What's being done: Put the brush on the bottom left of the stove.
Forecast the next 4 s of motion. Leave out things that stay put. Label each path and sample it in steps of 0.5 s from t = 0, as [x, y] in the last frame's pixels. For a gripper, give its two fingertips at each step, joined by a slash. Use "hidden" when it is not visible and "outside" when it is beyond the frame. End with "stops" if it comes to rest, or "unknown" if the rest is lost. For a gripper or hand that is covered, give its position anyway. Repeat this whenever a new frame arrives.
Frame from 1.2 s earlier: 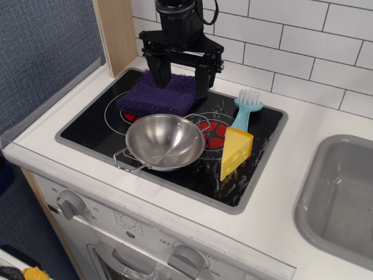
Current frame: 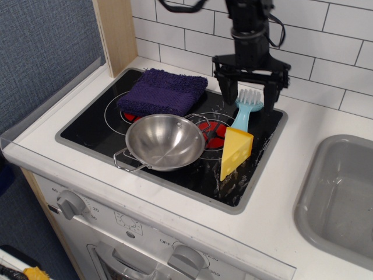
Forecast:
light blue brush: [244, 116] [243, 118] [258, 97] [220, 74] [144, 71] [106, 96] [96, 118] [88, 131] [87, 130]
black robot gripper: [230, 104]/[269, 112] [227, 116]/[260, 125] [245, 98]/[267, 105] [211, 75]/[226, 81] [134, 71]/[148, 78] [94, 97]/[108, 105] [84, 118]/[97, 125] [74, 126]/[91, 135] [69, 122]/[98, 134]

